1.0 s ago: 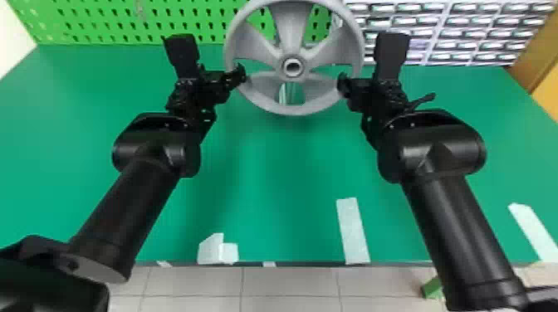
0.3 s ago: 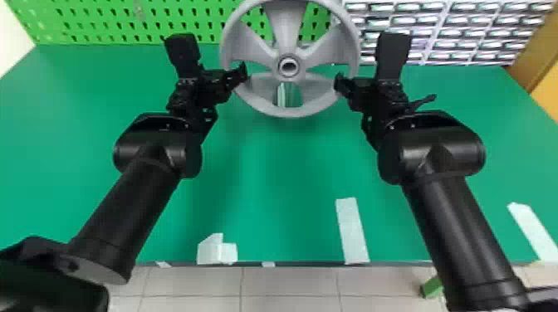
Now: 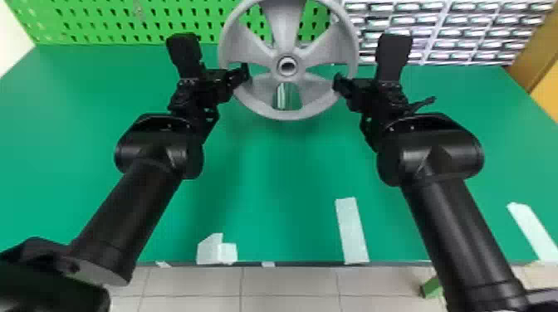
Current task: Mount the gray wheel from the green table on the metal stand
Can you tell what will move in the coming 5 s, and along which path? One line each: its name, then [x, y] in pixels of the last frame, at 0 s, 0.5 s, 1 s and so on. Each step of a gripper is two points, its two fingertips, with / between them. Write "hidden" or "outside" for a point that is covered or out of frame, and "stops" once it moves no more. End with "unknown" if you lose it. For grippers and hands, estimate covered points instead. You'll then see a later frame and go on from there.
robot's left gripper: [206, 60]/[245, 58] [206, 62]/[247, 60] [203, 60]/[244, 60] [197, 62]/[239, 62] [198, 64]/[241, 64] [197, 63]/[241, 63] [185, 64]/[231, 64] [161, 79]/[209, 78] [143, 86]/[193, 87] [132, 90]/[183, 91] [133, 97]/[182, 97]
robot's right gripper: [344, 70]/[381, 72] [337, 70]/[382, 73] [334, 69]/[379, 72] [334, 67]/[380, 69] [336, 64]/[383, 67] [339, 66]/[386, 69] [339, 67]/[387, 71] [341, 80]/[390, 83] [342, 89]/[391, 91] [342, 100]/[391, 100] [344, 102]/[394, 102]

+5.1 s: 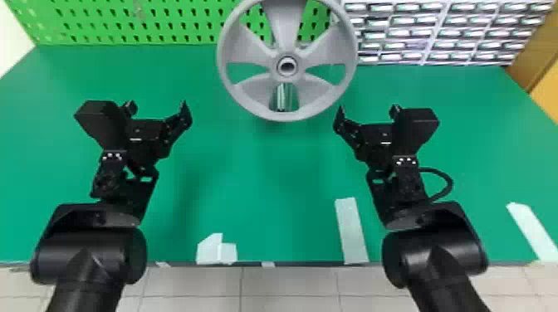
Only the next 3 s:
robot's right gripper: [345, 102]/[395, 102] [348, 105]/[398, 104] [354, 106]/[404, 105] [356, 110]/[406, 108] [357, 110]/[407, 108] [354, 111]/[405, 110] [353, 112]/[403, 111]

